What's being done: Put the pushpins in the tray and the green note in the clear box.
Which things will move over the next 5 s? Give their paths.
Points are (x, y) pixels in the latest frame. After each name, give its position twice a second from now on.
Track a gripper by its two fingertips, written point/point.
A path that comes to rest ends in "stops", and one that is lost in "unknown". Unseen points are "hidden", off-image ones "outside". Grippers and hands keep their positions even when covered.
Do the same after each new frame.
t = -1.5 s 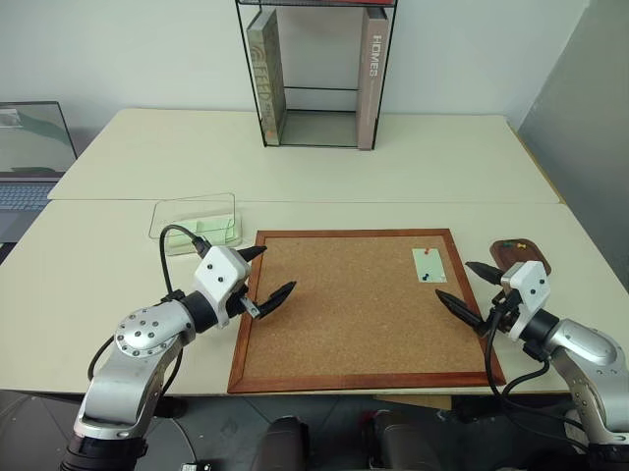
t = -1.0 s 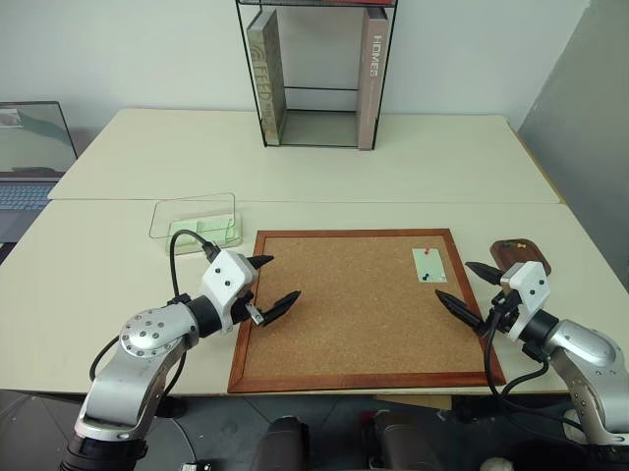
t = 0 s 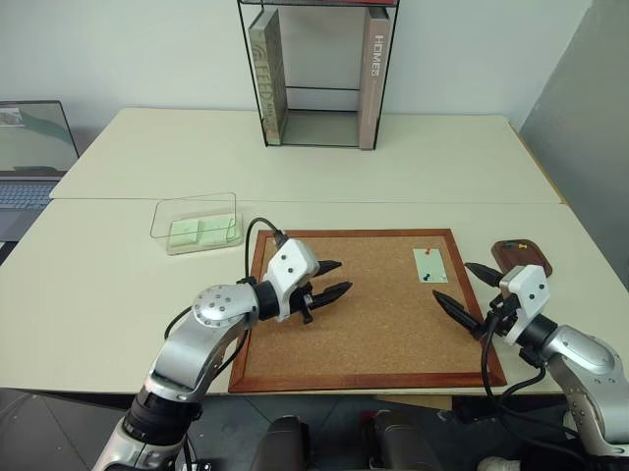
red pushpin: (427, 251) (427, 251) (427, 251) (427, 251) (427, 251) (428, 245) (456, 232) (526, 262) hidden hidden hidden
left gripper: (342, 264)/(352, 284) (352, 276)/(358, 289) (362, 288)/(365, 295) (367, 296)/(368, 299) stops
right gripper: (464, 264)/(432, 289) (456, 254)/(426, 277) (449, 244)/(420, 264) (439, 241)/(419, 254) (428, 248)/(424, 250) (428, 242)/(426, 245) (456, 229)/(454, 232) (526, 259)/(523, 262) (520, 253)/(517, 256) (526, 246)/(511, 255) (510, 253)/(483, 264)

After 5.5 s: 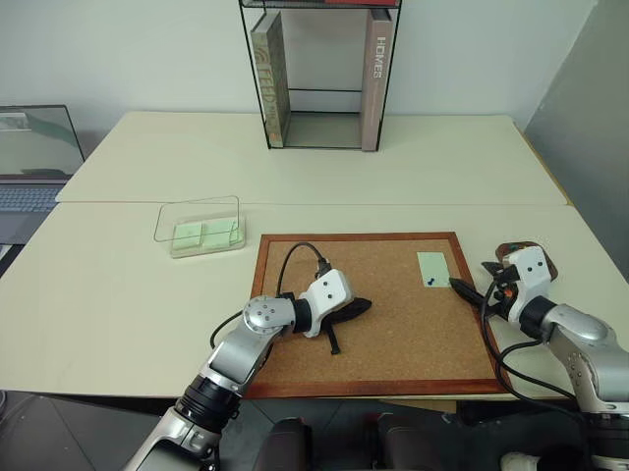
white pushpin: (446, 281) (446, 281) (446, 281) (449, 281) (458, 258) hidden hidden hidden (525, 262) stops
right gripper: (482, 263)/(449, 279) (468, 268)/(446, 280) (454, 275)/(443, 282) (450, 279)/(446, 283) (459, 257)/(455, 261) (492, 257)/(488, 260) (522, 254)/(512, 261) (511, 244)/(487, 248) (448, 268)/(426, 283) (440, 274)/(426, 284) (429, 281)/(426, 285)

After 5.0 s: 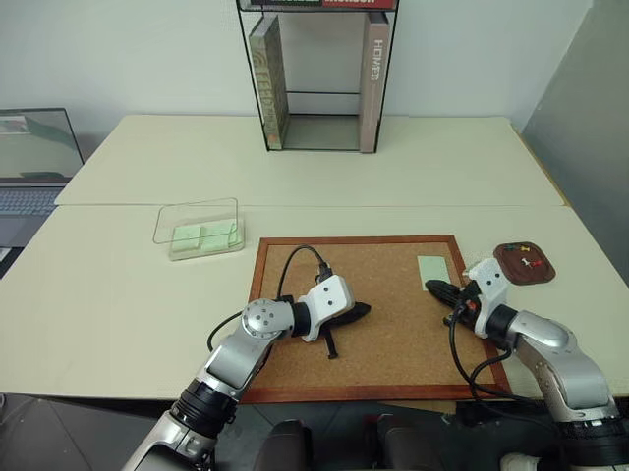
blue pushpin: (429, 284) (429, 253) (420, 253) (410, 254) (403, 255) (402, 251) (449, 242) (504, 247) (512, 256) hidden hidden
green note: (434, 273) (426, 258) (415, 259) (405, 261) (399, 262) (395, 266) (387, 266) (376, 260) (372, 264) (351, 247) (241, 209)
left gripper: (370, 305)/(371, 308) (371, 304)/(372, 307) (362, 258)/(372, 282) (373, 249)/(381, 274) (389, 260)/(394, 272) (399, 271)/(401, 274) (388, 272)/(390, 274) (378, 264)/(380, 266) (374, 268)/(377, 270) (353, 250)/(356, 252) (247, 212)/(249, 214)
right gripper: (429, 281)/(426, 285) (429, 250)/(426, 253) (420, 249)/(417, 253) (410, 250)/(407, 254) (402, 251)/(399, 255) (401, 248)/(398, 252) (448, 238)/(446, 242) (504, 243)/(500, 248) (513, 248)/(503, 255) (499, 225)/(470, 241) (403, 209)/(381, 244)

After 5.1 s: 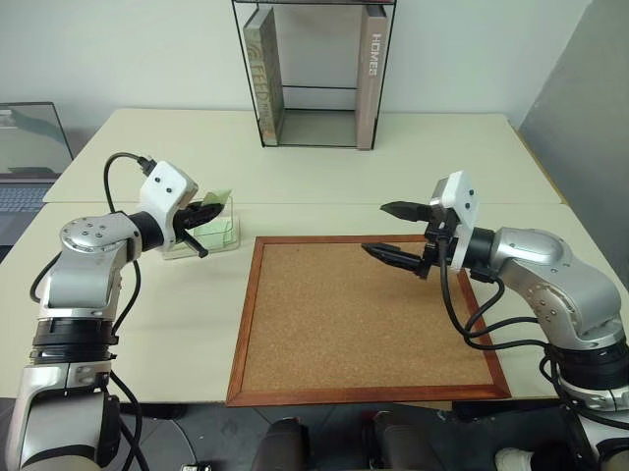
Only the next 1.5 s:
green note: (214, 200) (188, 213) (207, 231) (208, 231)
left gripper: (221, 204)/(224, 206) (188, 210)/(195, 215) (196, 196)/(219, 215) (233, 202)/(258, 225)
right gripper: (380, 207)/(361, 245) (367, 224)/(350, 260) (369, 227)/(351, 264) (396, 227)/(370, 256)

